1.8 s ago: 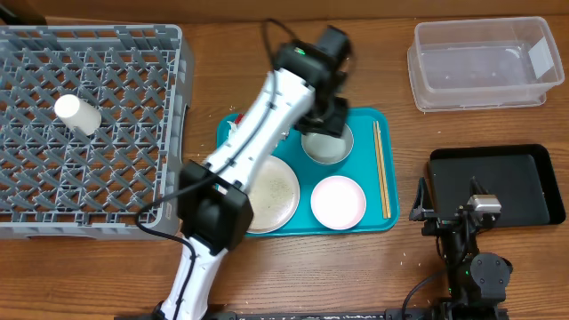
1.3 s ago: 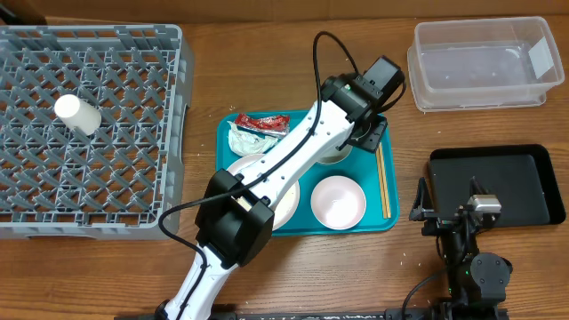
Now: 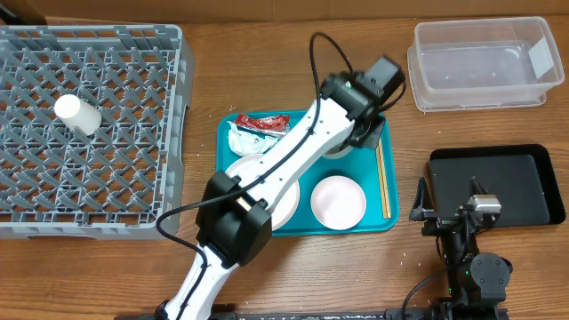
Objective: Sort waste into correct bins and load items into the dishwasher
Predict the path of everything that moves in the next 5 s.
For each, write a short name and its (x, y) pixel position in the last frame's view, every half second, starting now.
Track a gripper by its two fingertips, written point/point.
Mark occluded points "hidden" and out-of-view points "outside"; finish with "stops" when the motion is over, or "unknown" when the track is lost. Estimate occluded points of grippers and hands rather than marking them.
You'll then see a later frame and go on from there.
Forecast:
grey bowl: (331, 135) (243, 87) (194, 98) (170, 146) (156, 175) (153, 175) (150, 174) (148, 174) stops
robot's left gripper: (356, 134)/(356, 134) (264, 64)/(264, 64) (198, 73)/(198, 73) (174, 152)/(174, 152) (176, 158)/(176, 158) (174, 158)/(174, 158) (170, 157)/(170, 157) stops

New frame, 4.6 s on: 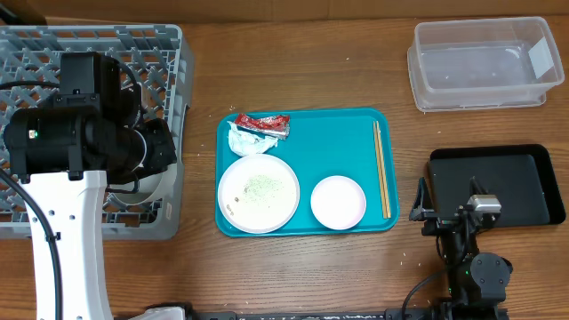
grey bowl: (145, 174) (145, 174) (144, 163) (128, 148) (102, 122) (93, 133) (88, 154) (87, 160) stops
robot's left gripper: (167, 157)/(167, 157) (167, 157)/(167, 157) (166, 146)/(167, 146) (152, 128)/(152, 128) (95, 103)/(95, 103) (64, 129)/(64, 129) (55, 156)/(29, 128) outside (72, 98)/(72, 98) (92, 131)/(92, 131) (89, 145)/(89, 145)

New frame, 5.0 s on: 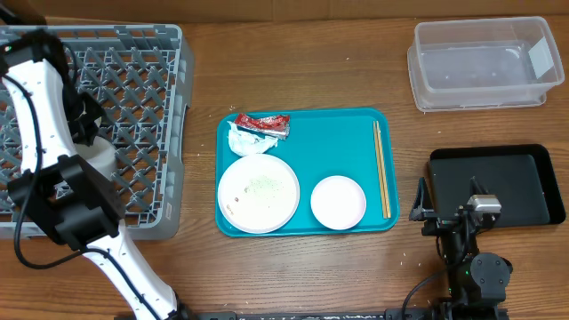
robot's left gripper: (89, 145)/(89, 145) (63, 179)/(63, 179) (56, 132)/(56, 132) (140, 138)/(173, 126) (214, 167)/(246, 166) (206, 173)/(236, 173) (204, 173)/(236, 173) (213, 175)/(247, 176) (236, 170)/(276, 178) (291, 171)/(332, 184) (319, 185)/(347, 195)

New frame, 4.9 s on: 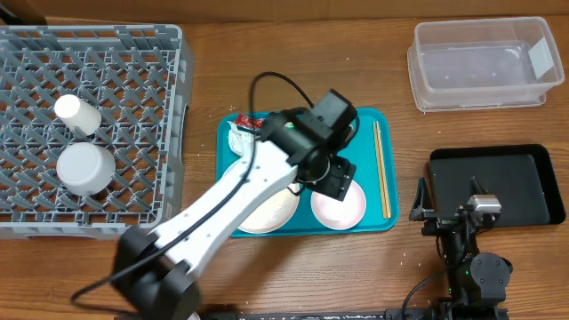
pink bowl: (338, 203) (338, 203) (334, 197) (330, 191) (305, 169) (191, 79) (144, 28) (147, 30) (136, 39) (120, 41) (117, 40)
robot's left gripper: (314, 179)/(345, 189) (345, 206)/(368, 216) (351, 214)/(372, 224) (353, 221)/(357, 223) (351, 171)/(351, 171) (212, 37)/(212, 37) (166, 12)/(166, 12) (159, 34)/(159, 34) (158, 39)/(158, 39) (138, 37)/(138, 37) (140, 35)/(140, 35)

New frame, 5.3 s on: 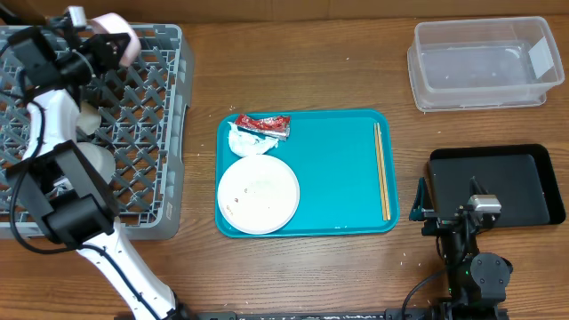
pink bowl: (116, 39) (107, 58) (99, 77) (98, 81) stops
robot's left gripper: (127, 38)/(128, 37) (94, 58)/(100, 37) (42, 51)/(57, 22) (52, 37)/(61, 33) (93, 63)/(96, 62) (93, 78)/(94, 78) (65, 85)/(65, 85) (99, 37)/(118, 24) (238, 104)/(277, 103) (257, 116)/(299, 120) (264, 133)/(305, 132)

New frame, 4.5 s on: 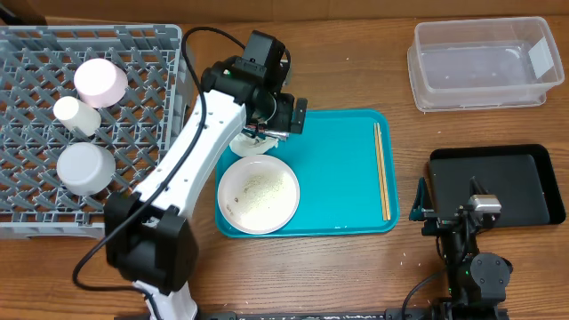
robot's left gripper: (257, 116)/(299, 120) (264, 133)/(305, 132) (268, 163)/(312, 164) (299, 196)/(333, 203) (236, 177)/(273, 172) (134, 179)/(183, 152) (94, 196)/(129, 152) stops

